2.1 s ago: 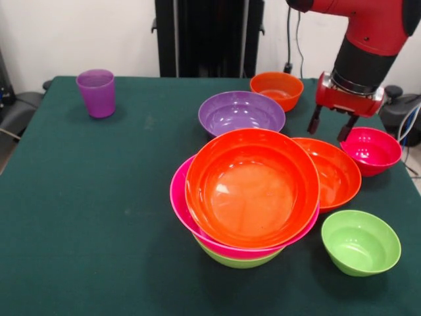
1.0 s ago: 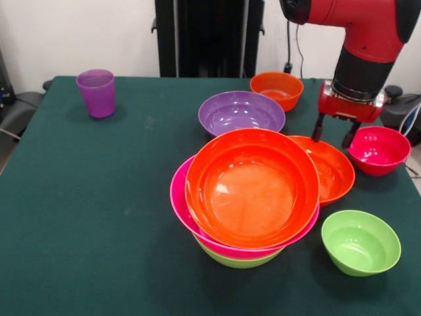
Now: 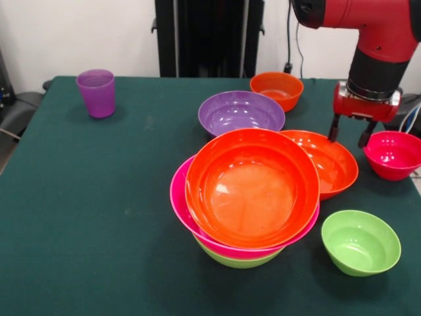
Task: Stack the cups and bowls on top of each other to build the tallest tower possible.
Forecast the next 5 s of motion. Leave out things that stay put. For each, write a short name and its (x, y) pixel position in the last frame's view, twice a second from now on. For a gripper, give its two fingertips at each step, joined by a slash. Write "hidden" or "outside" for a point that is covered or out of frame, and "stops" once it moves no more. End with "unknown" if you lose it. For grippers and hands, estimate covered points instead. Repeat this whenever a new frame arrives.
small pink bowl: (395, 155) (398, 157) (398, 157) (398, 157) (399, 157) (404, 156) (415, 155) (420, 171) hidden hidden hidden
wide orange bowl: (309, 165) (310, 167) (310, 167) (310, 167) (310, 166) (310, 162) (312, 150) (316, 165) (314, 165) stops
robot gripper: (332, 140)/(362, 146) (334, 139)/(365, 145) (337, 136)/(368, 142) (338, 131)/(370, 137) (337, 135)/(368, 141) (341, 144)/(371, 150) (353, 153)/(384, 159) (367, 157)/(399, 162) (363, 160)/(395, 165) (360, 159)/(393, 165) (356, 138)/(388, 145)

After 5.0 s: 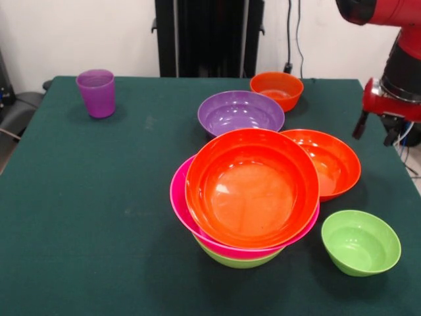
robot gripper: (356, 138)/(388, 145) (368, 129)/(400, 136) (377, 138)/(411, 145) (370, 139)/(405, 147) (354, 134)/(389, 143) (336, 135)/(372, 145) (321, 140)/(357, 151) (319, 150)/(355, 160) (321, 154)/(356, 164) (323, 151)/(358, 160) (325, 145)/(359, 155)

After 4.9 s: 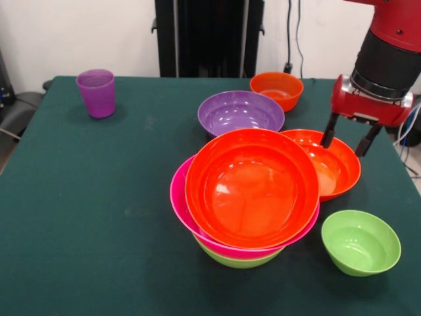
wide orange bowl: (312, 165) (312, 165) (312, 165) (312, 165) (312, 165) (312, 165) (312, 165) (308, 166) (307, 166) (301, 152) (297, 111)
purple bowl: (241, 119) (241, 119) (241, 119) (241, 119) (241, 119) (241, 119) (241, 119) (240, 118) (240, 118) (234, 116) (229, 113)
robot gripper: (324, 146)/(359, 155) (326, 143)/(360, 151) (335, 156)/(371, 163) (346, 164)/(381, 170) (351, 167)/(386, 171) (344, 167)/(377, 172) (337, 164)/(365, 169) (345, 167)/(358, 169) (344, 168)/(357, 170) (337, 139)/(349, 142) (339, 101)/(350, 105)

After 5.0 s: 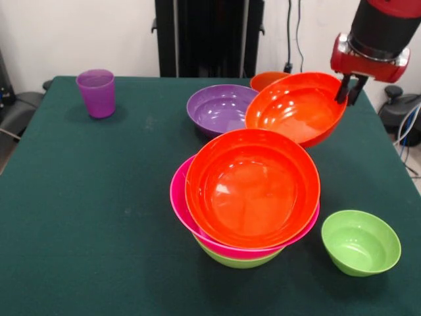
wide orange bowl: (297, 111) (294, 90) (297, 74) (291, 73) (275, 67) (251, 59) (230, 61) (213, 80) (210, 114) (211, 139) (211, 150)
wide orange bowl: (253, 188) (253, 188) (253, 188) (253, 188) (253, 188) (253, 188) (253, 188) (253, 188) (253, 188) (252, 188) (239, 182)
robot gripper: (339, 101)/(350, 105) (341, 82)/(352, 84) (347, 65)/(359, 68) (343, 64)/(355, 68) (330, 59)/(343, 63) (308, 54)/(320, 59) (289, 58)/(301, 64) (273, 77)/(285, 83) (270, 108)/(283, 114) (271, 133)/(284, 138) (268, 145)/(280, 150)

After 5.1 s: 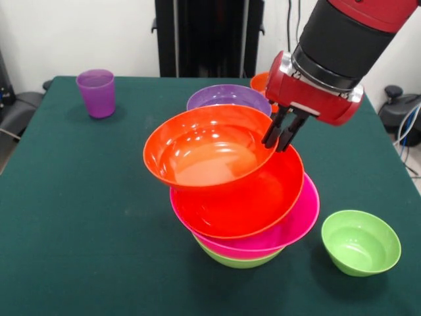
wide orange bowl: (211, 151) (211, 154) (218, 164) (221, 169) (222, 169) (223, 168) (225, 171) (225, 171) (225, 171) (225, 173) (227, 179)
robot gripper: (267, 146)/(280, 151) (266, 147)/(279, 152) (257, 144)/(287, 154) (253, 142)/(290, 155) (252, 141)/(290, 154) (256, 117)/(293, 133) (271, 75)/(310, 94) (279, 82)/(320, 102) (285, 137)/(327, 154) (294, 176)/(336, 189) (310, 185)/(350, 196)

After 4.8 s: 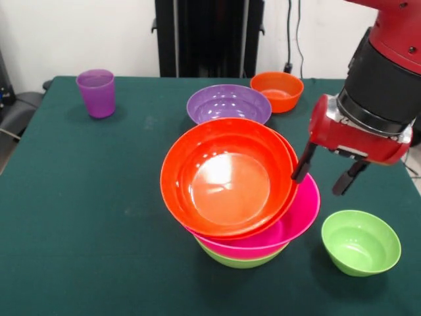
robot gripper: (297, 181)/(337, 193) (322, 188)/(363, 199) (337, 199)/(377, 209) (344, 207)/(382, 217) (343, 209)/(381, 219) (346, 213)/(384, 223) (357, 224)/(398, 233) (372, 239)/(414, 246) (365, 240)/(405, 246) (346, 229)/(383, 235) (338, 223)/(374, 229)

